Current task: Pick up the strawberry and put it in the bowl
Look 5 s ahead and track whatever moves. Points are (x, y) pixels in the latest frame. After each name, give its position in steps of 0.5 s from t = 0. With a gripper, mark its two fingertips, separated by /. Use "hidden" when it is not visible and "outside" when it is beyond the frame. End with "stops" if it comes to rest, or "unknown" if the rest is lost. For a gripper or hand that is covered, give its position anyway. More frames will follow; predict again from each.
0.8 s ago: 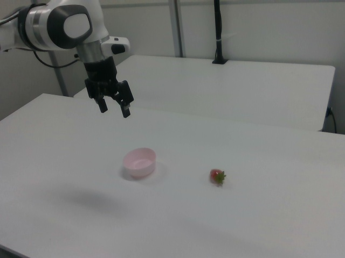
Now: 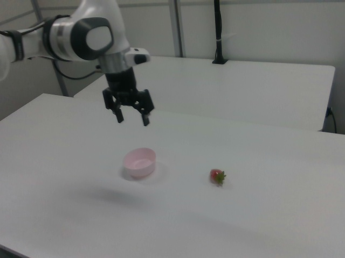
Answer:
gripper: (145, 124)/(121, 121) (197, 146)/(171, 146) (222, 166)/(200, 168) (225, 172)/(208, 174) (223, 168)/(212, 170) (230, 175)/(210, 176) (230, 180)/(210, 181) (226, 181)/(213, 182) (224, 181)/(214, 182) (232, 173)/(208, 175) (229, 167)/(205, 165)

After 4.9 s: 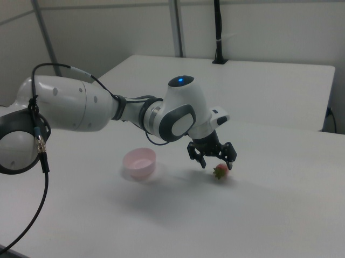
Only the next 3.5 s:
red strawberry: (221, 171) (221, 171) (219, 167) (210, 151) (195, 137) (144, 138) (134, 149) (134, 163)
gripper: (228, 168)/(204, 167) (229, 169)/(209, 167) (229, 171)/(218, 169) (229, 168)/(219, 167) (196, 130)/(187, 128) (141, 134)/(132, 133) (148, 144)/(127, 141) (129, 113)/(107, 109)

